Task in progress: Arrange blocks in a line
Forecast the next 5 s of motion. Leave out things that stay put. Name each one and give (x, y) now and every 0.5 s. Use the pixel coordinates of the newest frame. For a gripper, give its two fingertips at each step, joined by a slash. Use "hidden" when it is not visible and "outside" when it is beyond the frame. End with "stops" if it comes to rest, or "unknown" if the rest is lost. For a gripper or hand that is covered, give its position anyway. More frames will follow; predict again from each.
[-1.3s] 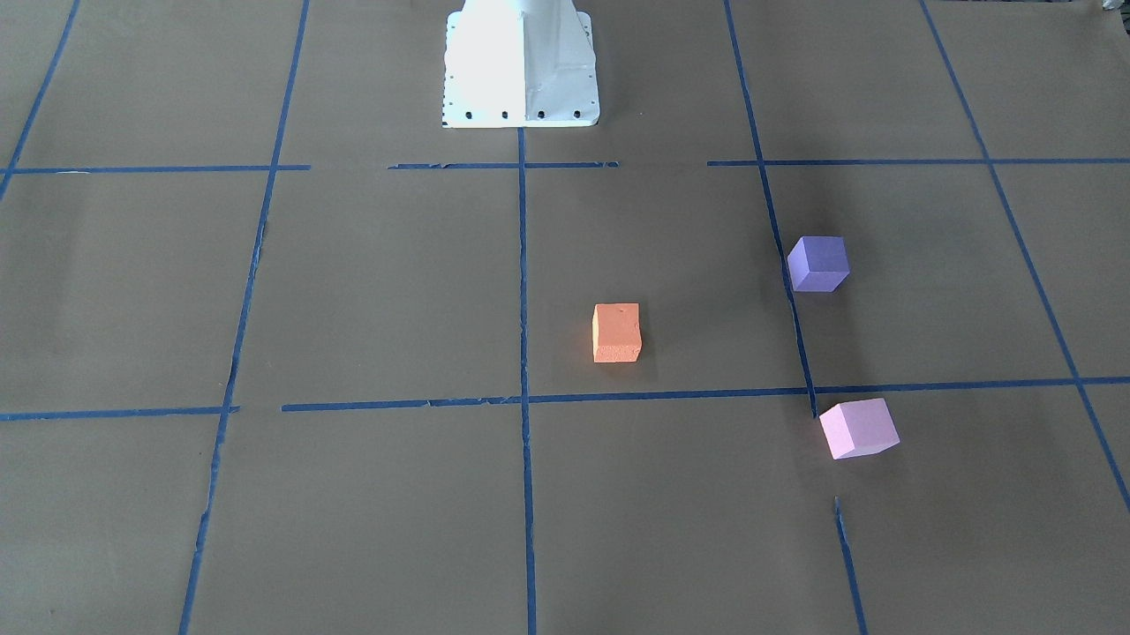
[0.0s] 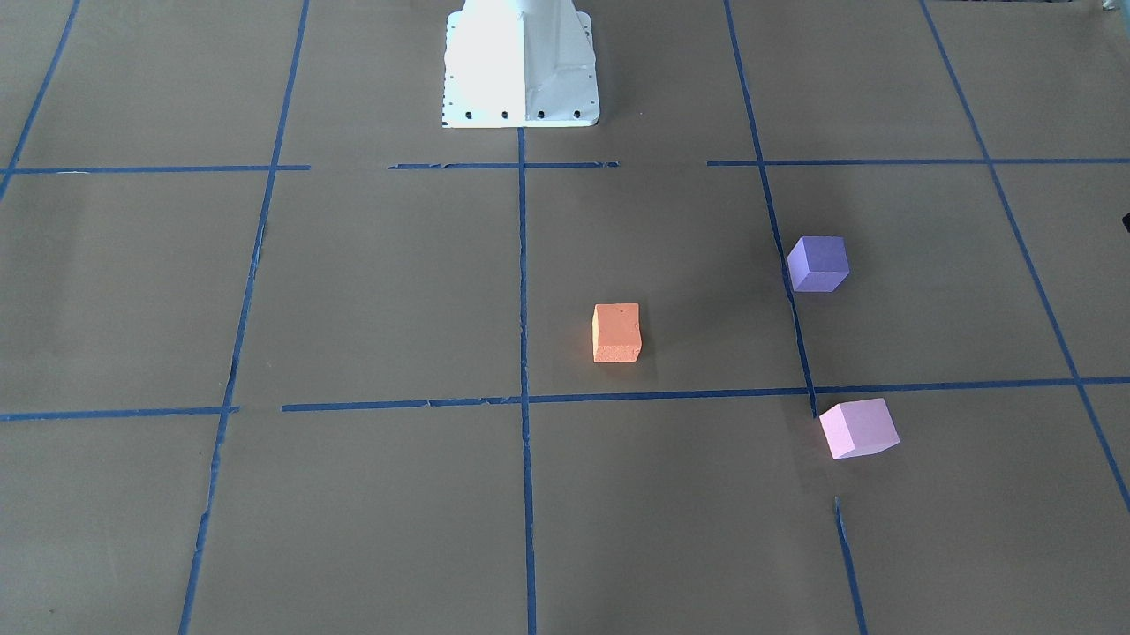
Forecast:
orange cube: (616, 332) (616, 332) (616, 332) (616, 332) (616, 332) (616, 332) (616, 332) (616, 332) (615, 331) (611, 330) (644, 327)
robot's left gripper: outside (1015, 243)/(930, 222) (777, 234)/(698, 223) (693, 270)/(621, 267) (663, 299)/(596, 301) (648, 311)/(582, 316) (640, 316)/(576, 320) (635, 323)/(573, 327) (636, 328)/(574, 332) (622, 332)/(582, 334) (623, 307)/(587, 309)

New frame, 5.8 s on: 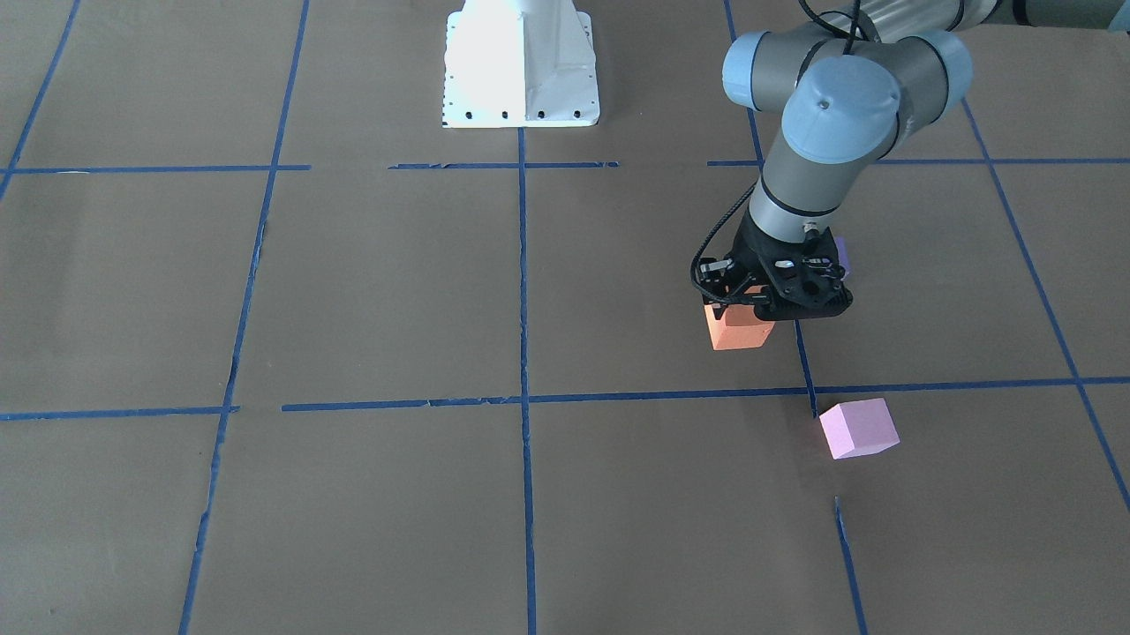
orange cube: (738, 319) (771, 322) (805, 325) (830, 327) (834, 330) (837, 334) (837, 341) stops
robot's left gripper: (765, 316)/(728, 317) (813, 317)/(778, 319) (831, 321)/(797, 322) (840, 330)/(807, 331) (845, 333)/(811, 333) (851, 336)/(817, 337) (870, 338)/(812, 339) (889, 345)/(825, 347) (958, 340)/(885, 340) (1103, 329)/(1024, 329) outside/(1116, 276)

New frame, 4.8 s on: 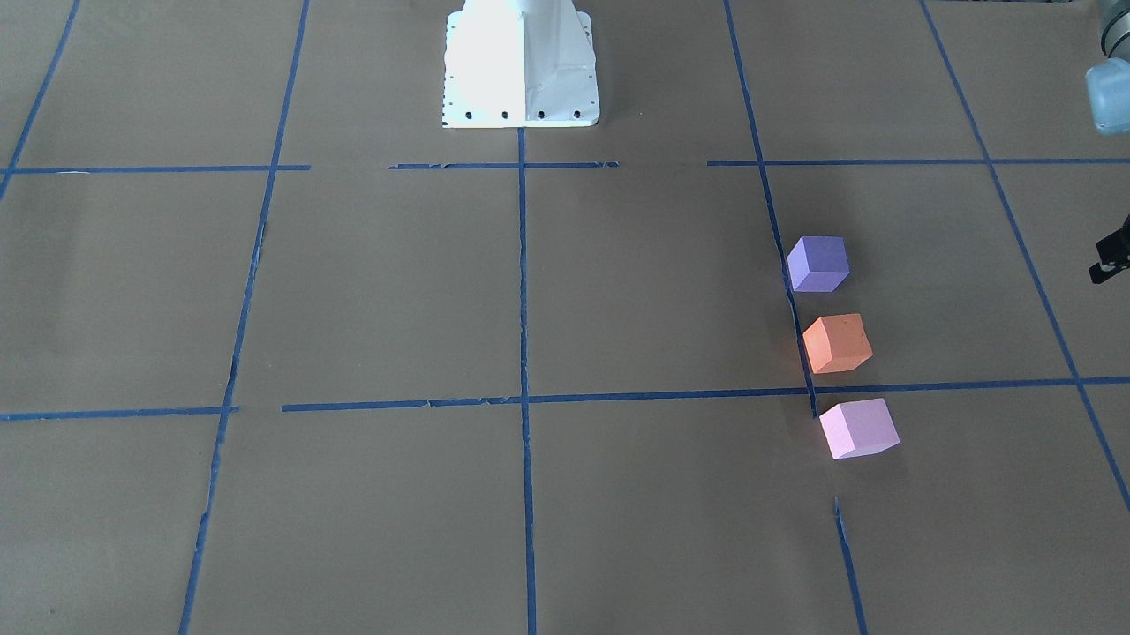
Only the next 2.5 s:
robot's left gripper: outside/(1090, 289) outside stops

